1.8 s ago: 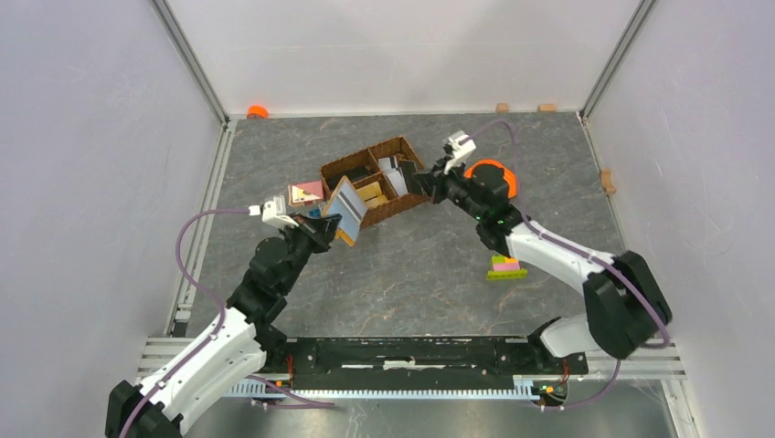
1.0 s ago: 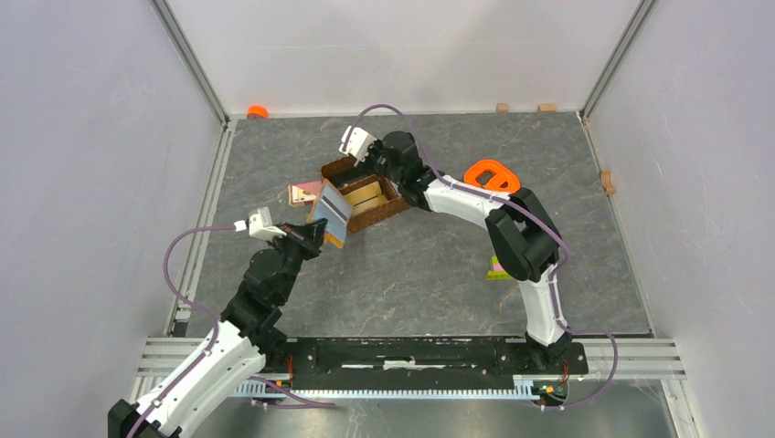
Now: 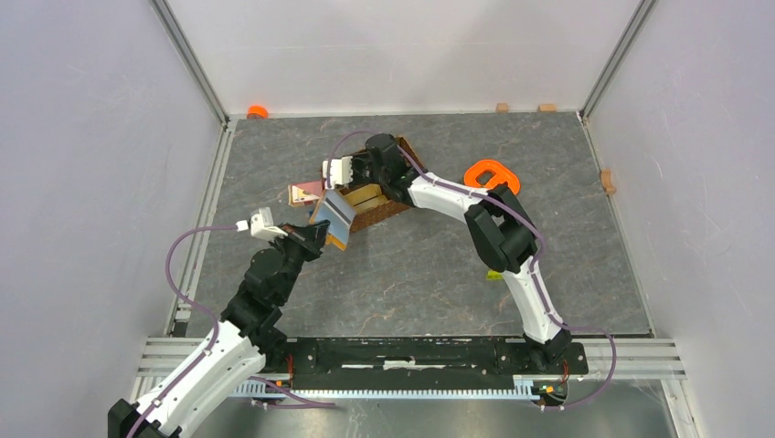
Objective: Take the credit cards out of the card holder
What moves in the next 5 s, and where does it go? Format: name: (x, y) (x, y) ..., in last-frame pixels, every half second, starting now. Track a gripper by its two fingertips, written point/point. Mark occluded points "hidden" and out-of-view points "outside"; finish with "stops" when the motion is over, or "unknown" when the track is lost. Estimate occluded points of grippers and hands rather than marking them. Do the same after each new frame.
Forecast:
tan card holder with blue lining: (332, 219) (336, 220) (339, 221) (343, 222) (347, 223) (350, 223) (354, 224) (358, 225) (362, 226) (365, 227) (369, 228)
robot's left gripper: (325, 221)/(325, 221) (326, 221)/(326, 221) (328, 221)/(328, 221) (332, 222)/(332, 222) (359, 227)/(359, 227) (375, 230)/(375, 230) (384, 238)/(384, 238) (383, 235)/(383, 235) (375, 229)/(375, 229) (351, 223)/(364, 222) (372, 223)/(379, 226)
robot's right gripper: (350, 160)/(350, 160) (351, 173)/(351, 162) (363, 169)/(368, 155) (382, 189)/(411, 173) (405, 230)/(432, 215) (416, 230)/(440, 215) (417, 233)/(433, 212) (417, 233)/(422, 224) (418, 230)/(418, 230) (425, 230)/(425, 230) (426, 228)/(426, 228)

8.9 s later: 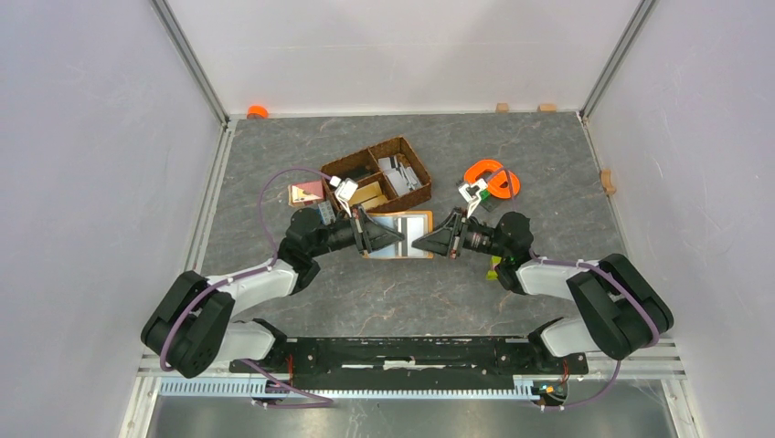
robot's right gripper: (412, 243)/(413, 241) (418, 238)/(418, 238) (419, 237)/(419, 237) (423, 233)/(423, 232) (425, 232)/(425, 232) (429, 233)/(429, 233) (427, 236)/(428, 233) (421, 237)/(421, 237) (425, 234)/(425, 234) stops

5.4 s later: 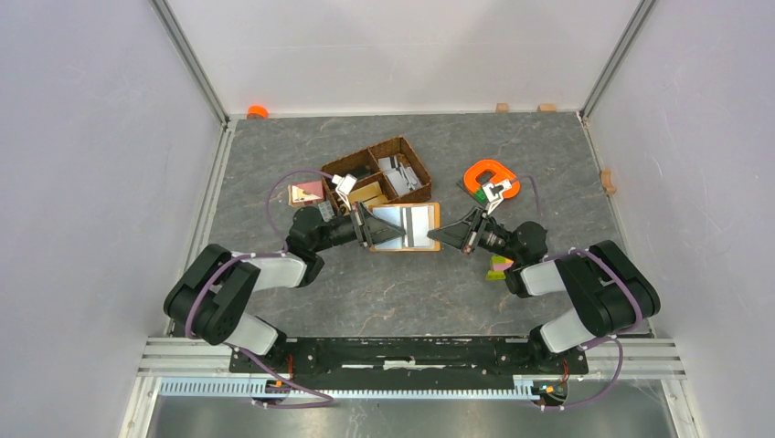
tan card holder with blue lining: (404, 227) (403, 229) (402, 230) (406, 237) (411, 243) (409, 249) (407, 254) (404, 259) stops
robot's left gripper: (405, 231)/(406, 231) (406, 231)/(406, 231) (405, 232)/(405, 232) (402, 229)/(402, 229) (397, 234)/(397, 234) (413, 256)/(413, 256) (415, 257)/(415, 257) (406, 251)/(406, 251) (358, 245)/(382, 245) (363, 264)/(388, 263) (378, 264)/(395, 263)
robot's right gripper: (428, 233)/(428, 233) (428, 233)/(428, 233) (428, 233)/(428, 233) (431, 233)/(431, 232) (431, 234)/(431, 234) (430, 245)/(431, 245) (425, 256)/(433, 256) (426, 256)/(429, 256) stops

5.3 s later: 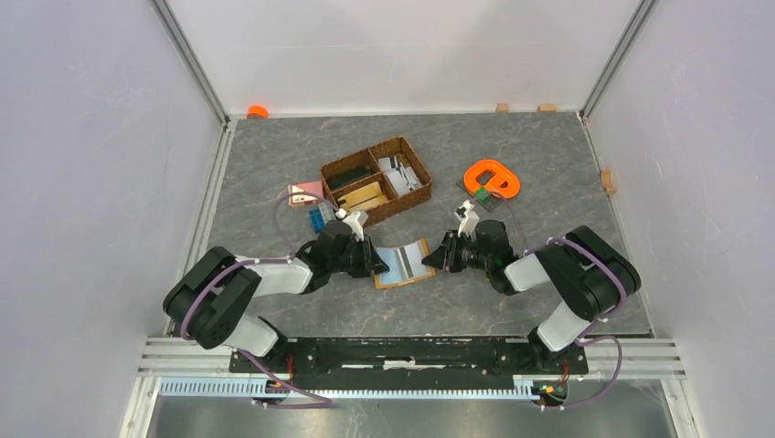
tan card holder with blue lining: (403, 264) (407, 264) (412, 265) (414, 265) (416, 264) (419, 263) (421, 263) (424, 262) (426, 262) stops
robot's left gripper: (385, 269)/(387, 268) (389, 268)/(389, 268) (394, 266)/(395, 267) (395, 267)/(396, 267) (395, 267)/(396, 267) (398, 265)/(399, 266) (394, 265)/(395, 265) (401, 265)/(402, 265) (399, 262)/(401, 264) (392, 230)/(415, 241) (412, 224)/(433, 239)
robot's right gripper: (423, 260)/(426, 260) (419, 261)/(427, 260) (419, 256)/(440, 251) (439, 241)/(466, 236) (439, 252)/(464, 248) (428, 254)/(443, 253) (428, 265)/(443, 261) (424, 269)/(434, 264) (427, 264)/(427, 264) (431, 259)/(431, 259) (442, 258)/(442, 258)

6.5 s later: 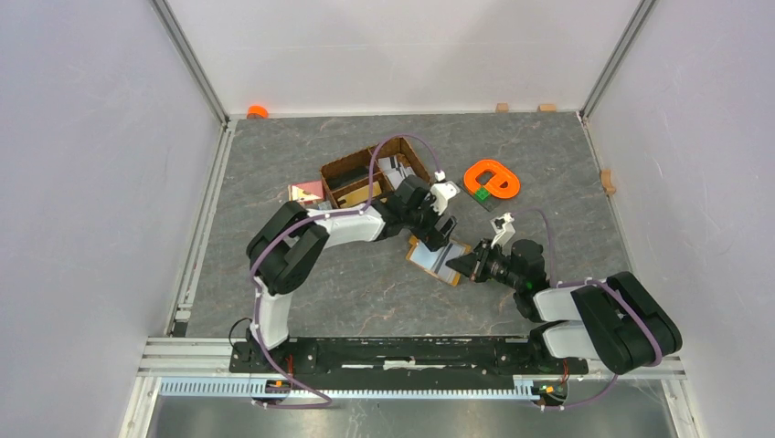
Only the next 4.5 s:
tan card holder with blue lining: (438, 259) (437, 260) (435, 260) (433, 261) (432, 262) (430, 262) (428, 263) stops
robot's left gripper: (430, 223)/(448, 244) (433, 220)/(452, 241) (427, 224)/(445, 246) (438, 223)/(455, 245) (420, 226)/(440, 247) (396, 220)/(421, 235) (385, 235)/(409, 248) (392, 247)/(414, 255) (413, 252)/(423, 260) (417, 258)/(417, 258)

